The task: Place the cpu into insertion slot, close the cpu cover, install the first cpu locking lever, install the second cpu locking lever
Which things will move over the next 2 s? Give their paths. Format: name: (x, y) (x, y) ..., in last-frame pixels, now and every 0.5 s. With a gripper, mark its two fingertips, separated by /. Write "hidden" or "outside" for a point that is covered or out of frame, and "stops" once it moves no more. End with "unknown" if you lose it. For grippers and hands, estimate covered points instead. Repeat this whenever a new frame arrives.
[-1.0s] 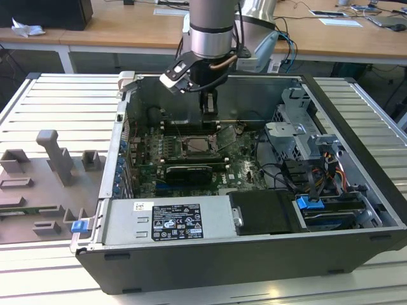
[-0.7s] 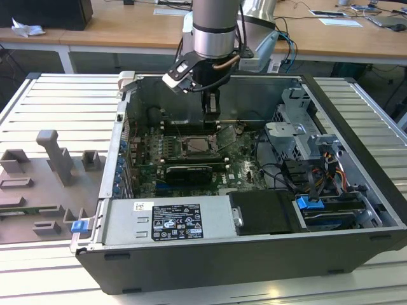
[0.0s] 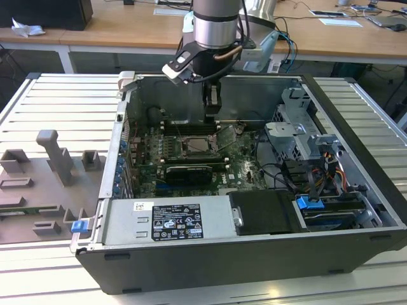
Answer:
gripper: (209, 124)/(209, 124) (217, 125)/(217, 125) (221, 128)/(221, 128) (221, 129)/(221, 129) (226, 129)/(226, 129)

